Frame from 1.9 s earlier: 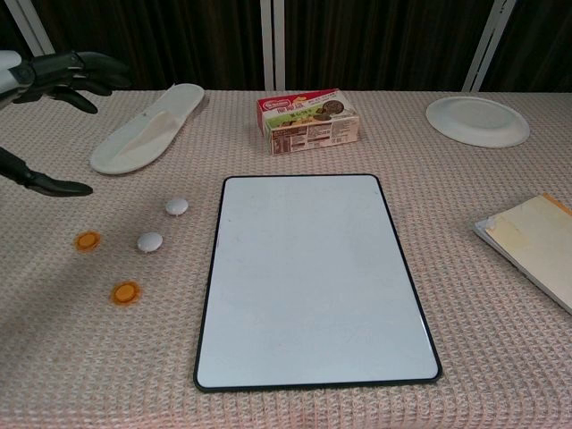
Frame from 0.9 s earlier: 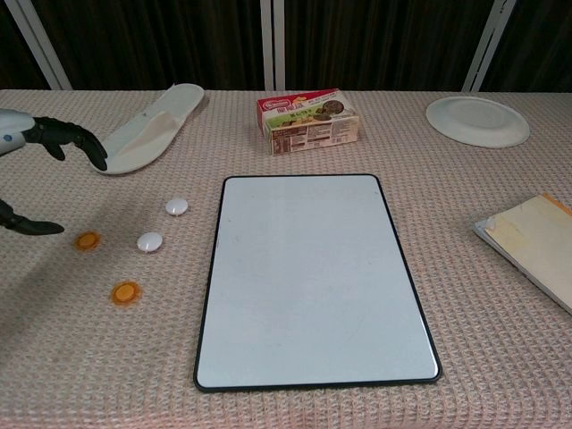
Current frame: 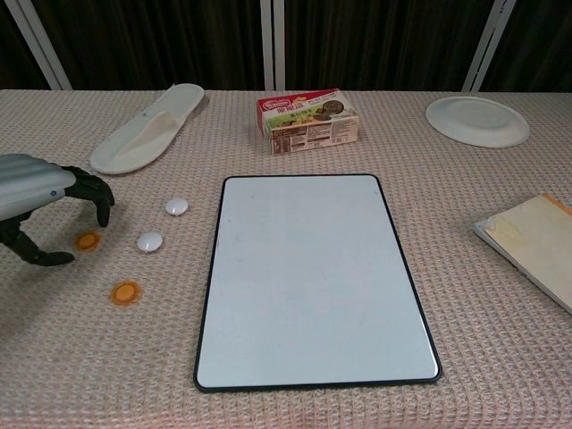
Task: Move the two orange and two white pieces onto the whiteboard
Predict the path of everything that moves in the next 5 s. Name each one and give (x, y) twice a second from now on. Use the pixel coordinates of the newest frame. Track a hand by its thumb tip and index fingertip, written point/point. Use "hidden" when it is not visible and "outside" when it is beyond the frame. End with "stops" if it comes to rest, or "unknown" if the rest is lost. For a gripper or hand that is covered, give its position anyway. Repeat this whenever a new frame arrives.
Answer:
orange round piece: (87, 240) (87, 240) (88, 240) (94, 227) (151, 206) (245, 217) (286, 214) (298, 224) stops
silver and black robot hand: (73, 257)/(103, 225) (73, 259)/(100, 230) (81, 252)/(99, 231) (88, 239)/(105, 218) (144, 218)/(164, 199) (237, 228)/(257, 211) (277, 223)/(299, 202) (264, 226)/(300, 182) (184, 228)/(226, 180) (127, 271)/(180, 222) (109, 305)/(161, 260)

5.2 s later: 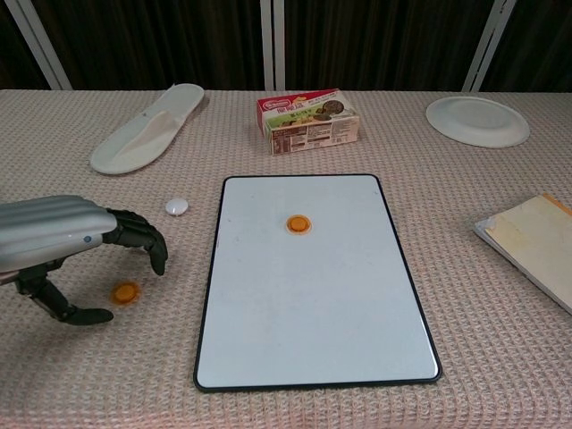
orange round piece: (125, 292) (125, 292) (122, 295) (123, 292) (146, 268) (182, 234) (238, 216) (264, 219) (267, 224) (269, 224) (272, 226)
silver and black robot hand: (113, 315)/(160, 274) (112, 308)/(140, 282) (110, 309)/(136, 286) (112, 305)/(136, 282) (136, 281)/(159, 259) (174, 245)/(195, 226) (231, 226)/(248, 208) (257, 229)/(273, 212) (261, 233)/(276, 215) (264, 233)/(280, 216) (266, 234)/(282, 218)

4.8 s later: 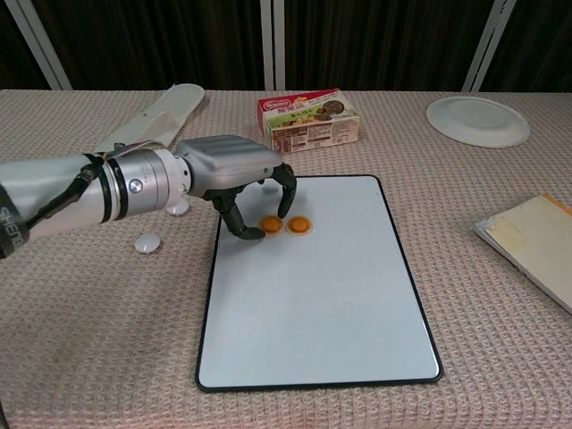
silver and black robot hand: (265, 233)/(281, 217) (267, 235)/(283, 218) (268, 236)/(284, 220) (270, 233)/(295, 214) (255, 224)/(280, 206) (183, 209)/(205, 186) (149, 209)/(173, 179) (165, 224)/(191, 187) (168, 223)/(188, 195) (173, 219)/(187, 201) (177, 213)/(189, 199)

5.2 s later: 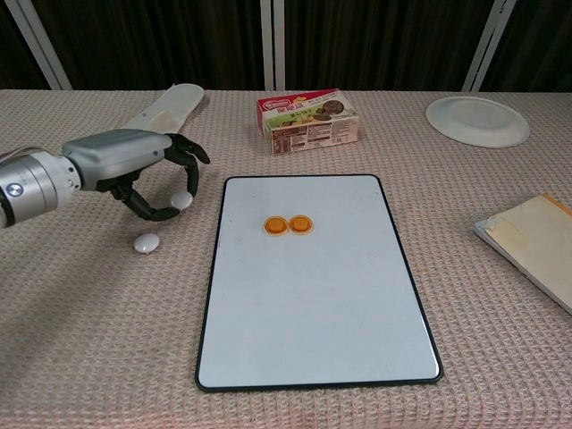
white round piece: (181, 200) (259, 187) (291, 197) (288, 199) (285, 201) stops
silver and black robot hand: (179, 211)/(191, 196) (256, 198)/(270, 183) (288, 208)/(300, 194) (285, 209)/(298, 195) (280, 209)/(299, 193) (259, 208)/(282, 188) (217, 209)/(241, 186) (154, 221)/(180, 196) (138, 244)/(165, 218) (140, 257)/(164, 232) (143, 255)/(161, 234)

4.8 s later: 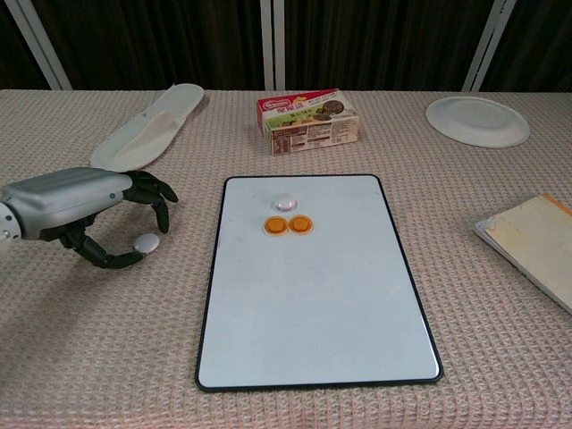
white round piece: (147, 243) (147, 243) (187, 204) (230, 200) (255, 199) (255, 201) (259, 203) stops
silver and black robot hand: (143, 256)/(164, 232) (143, 254)/(156, 237) (182, 214)/(197, 198) (227, 209)/(240, 195) (252, 208)/(264, 194) (251, 210)/(264, 196) (256, 211)/(268, 198) stops

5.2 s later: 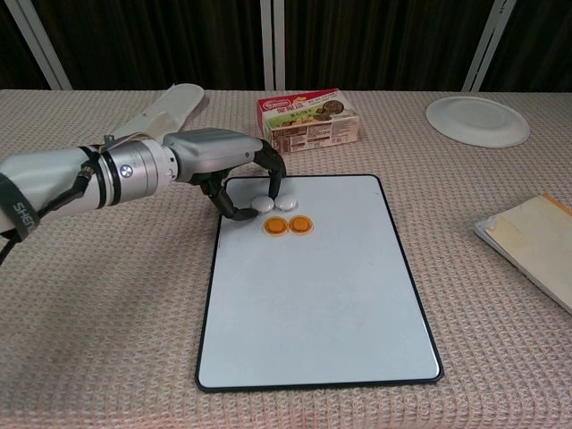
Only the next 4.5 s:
silver and black robot hand: (258, 212)/(272, 198) (255, 209)/(283, 171) (254, 206)/(282, 168) (253, 211)/(282, 171) (256, 210)/(284, 171) (259, 211)/(286, 172) (260, 210)/(287, 173) (194, 184)/(224, 133) (110, 147)/(139, 80) outside

